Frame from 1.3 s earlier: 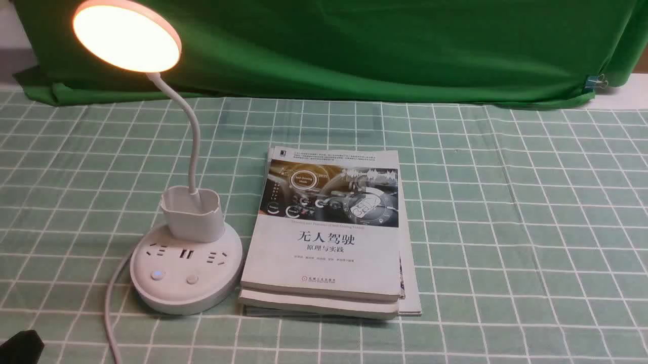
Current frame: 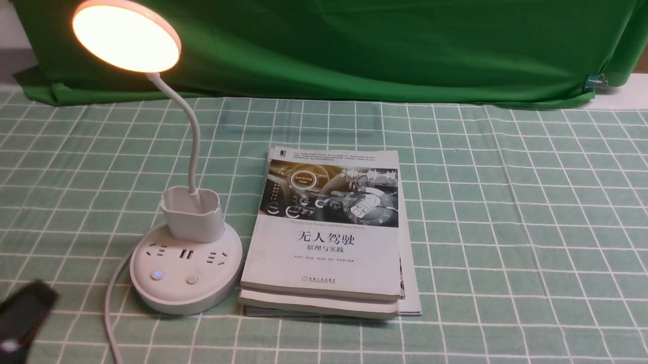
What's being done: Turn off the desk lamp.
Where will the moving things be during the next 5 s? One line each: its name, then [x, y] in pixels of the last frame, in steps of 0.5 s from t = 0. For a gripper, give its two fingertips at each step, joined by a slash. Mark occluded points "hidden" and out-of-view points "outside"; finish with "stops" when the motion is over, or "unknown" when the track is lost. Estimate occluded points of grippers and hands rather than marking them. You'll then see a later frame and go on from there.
robot's left gripper: [46, 292]/[46, 292] [117, 321]/[117, 321] [180, 295]/[180, 295] [195, 281]/[195, 281] [194, 275]/[194, 275] [196, 282]/[196, 282] [192, 260]/[192, 260] [197, 284]/[197, 284] [181, 247]/[181, 247] [97, 286]/[97, 286] [63, 325]/[63, 325]

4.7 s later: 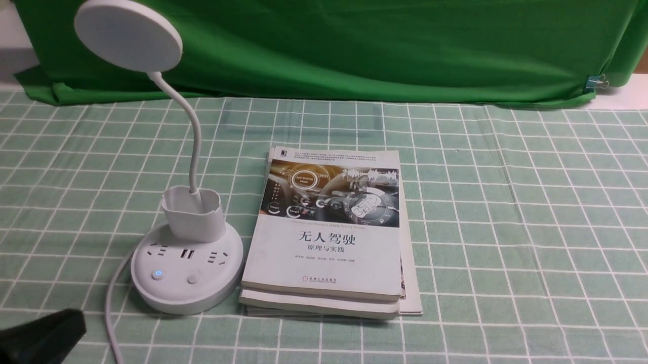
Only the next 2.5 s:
robot's left gripper: [77, 322]/[77, 322] [63, 326]/[63, 326] [39, 331]/[39, 331] [32, 341]/[32, 341] stops

